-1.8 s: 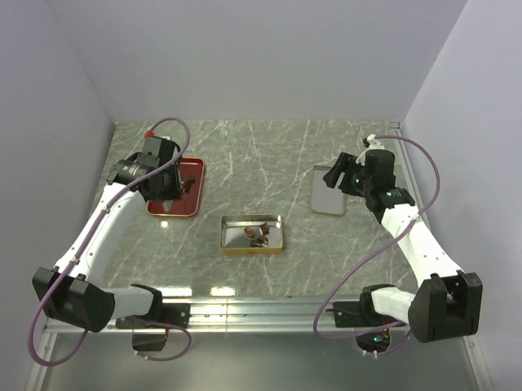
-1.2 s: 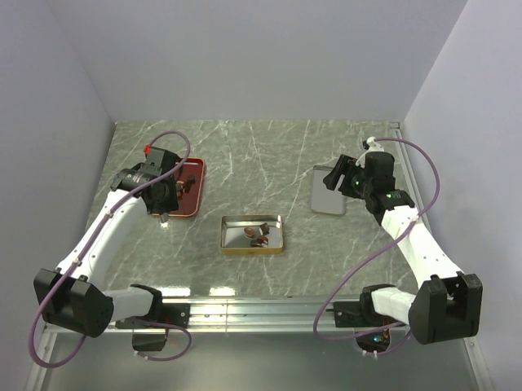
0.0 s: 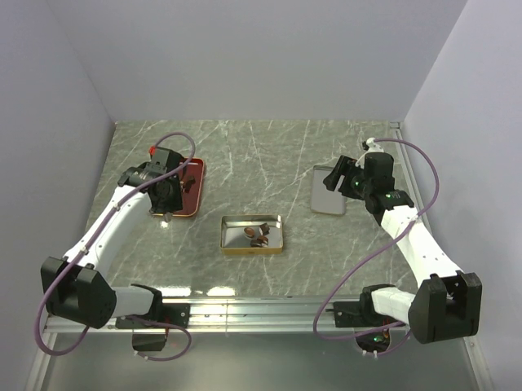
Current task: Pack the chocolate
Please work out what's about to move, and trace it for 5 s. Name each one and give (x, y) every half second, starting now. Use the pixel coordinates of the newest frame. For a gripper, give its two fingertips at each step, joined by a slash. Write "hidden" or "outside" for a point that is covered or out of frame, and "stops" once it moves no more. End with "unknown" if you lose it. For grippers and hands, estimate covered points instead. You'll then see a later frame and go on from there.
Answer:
metal tongs: (170, 201) (172, 201) (172, 202) (172, 204) (172, 205) (172, 202) (176, 202) (191, 203) (213, 214) (221, 225) (223, 222)
light brown chocolate: hidden hidden hidden hidden hidden hidden (188, 195) (208, 195) (236, 209) (246, 231) (249, 237)
robot's left gripper: (164, 211)/(176, 209) (165, 210)/(177, 208) (165, 210)/(176, 209) (165, 212)/(176, 211) (167, 213)/(175, 213) (167, 210)/(176, 209) (168, 208)/(177, 207) (181, 210)/(189, 209) (203, 223)/(211, 223) (208, 236)/(220, 238) (210, 230)/(221, 232)

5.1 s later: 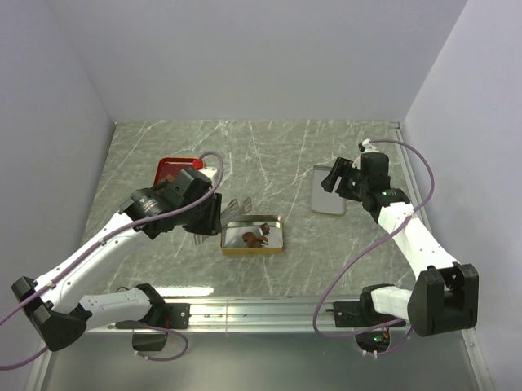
metal tongs: (223, 220) (201, 200) (180, 199) (176, 202) (178, 203) (178, 203) (178, 202) (180, 199) (190, 197) (201, 200) (213, 209)
dark chocolate piece: hidden hidden (187, 188) (187, 188) (187, 188) (187, 188) (187, 188) hidden (202, 187) (219, 191) (237, 200)
robot's left gripper: (209, 227)/(221, 229) (167, 195)/(181, 193) (163, 201)/(177, 200) (166, 211)/(180, 210) (168, 212)/(181, 212) (170, 211)/(179, 211) (170, 211)/(179, 211) (174, 207)/(182, 207) (181, 205)/(189, 206) (191, 205)/(199, 207) (203, 211)/(211, 214)

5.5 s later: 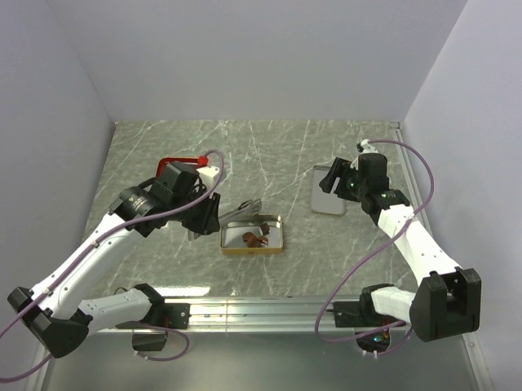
metal tongs: (225, 218) (225, 213) (217, 201) (194, 184) (179, 181) (182, 187) (183, 191) (184, 192) (183, 190) (183, 189) (192, 195)
dark chocolate piece: (255, 209) (265, 223) (273, 234) (276, 239) stops
dark chocolate piece: hidden hidden hidden (191, 182) (191, 182) hidden hidden hidden hidden hidden (208, 183)
robot's left gripper: (212, 224)/(219, 228) (218, 230)/(226, 235) (213, 222)/(220, 226) (174, 189)/(184, 189) (171, 187)/(181, 187) (173, 196)/(183, 197) (173, 200)/(184, 201) (176, 199)/(186, 200) (177, 200)/(185, 201) (173, 198)/(181, 199) (182, 202)/(189, 203)

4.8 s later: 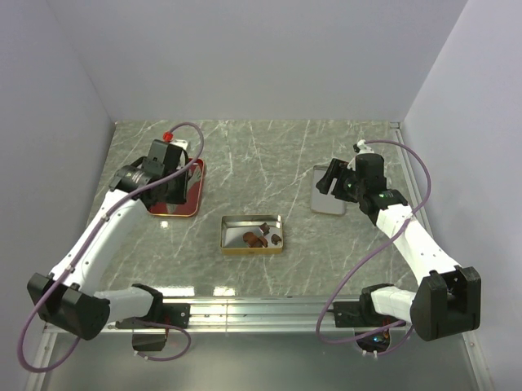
metal tongs: (184, 189) (201, 202) (218, 213) (226, 222) (231, 228) (232, 228) (227, 212) (202, 185) (189, 172) (190, 174) (191, 179)
dark chocolate piece: (196, 177) (221, 190) (244, 203) (255, 217) (261, 225) (260, 230) (254, 229) stops
robot's left gripper: (176, 197)/(184, 198) (196, 210)/(203, 212) (205, 220)/(212, 223) (214, 227)/(220, 231) (218, 232)/(225, 236) (218, 231)/(226, 237) (217, 217)/(225, 222) (184, 191)/(194, 192) (179, 179)/(189, 180) (180, 185)/(191, 185) (182, 190)/(192, 190)

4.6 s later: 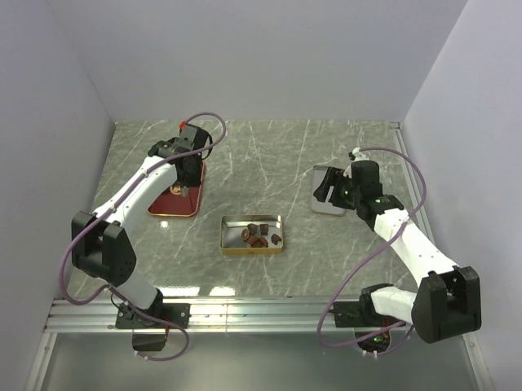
metal tongs: (190, 174) (191, 181) (192, 183) (190, 184) (194, 191) (212, 202) (217, 212) (221, 222) (218, 227) (212, 215) (171, 191)
dark chocolate piece: hidden hidden hidden hidden (203, 184) (228, 193) (238, 205) (247, 219) (243, 241) (242, 245) (241, 245)
robot's left gripper: (181, 184)/(191, 185) (182, 190)/(192, 191) (184, 191)/(191, 192) (182, 190)/(189, 191) (186, 199)/(193, 199) (205, 210)/(212, 211) (212, 221)/(219, 223) (210, 230)/(217, 232) (206, 233)/(215, 236) (201, 223)/(211, 226) (163, 198)/(174, 197)

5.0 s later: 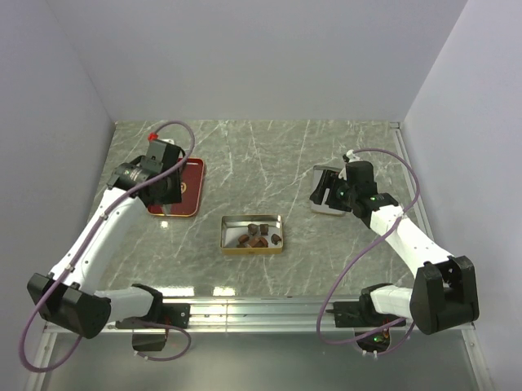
metal tongs: (172, 191) (162, 183) (163, 185) (164, 187) (165, 190) (166, 192) (165, 186) (165, 188) (165, 190) (165, 191) (165, 194)
robot's left gripper: (164, 199)/(176, 198) (153, 193)/(164, 192) (155, 199)/(167, 199) (156, 200)/(167, 200) (158, 199)/(169, 199) (159, 201)/(170, 201) (157, 196)/(168, 195) (156, 199)/(168, 199) (157, 202)/(167, 201) (158, 202)/(166, 202) (162, 205)/(170, 204)

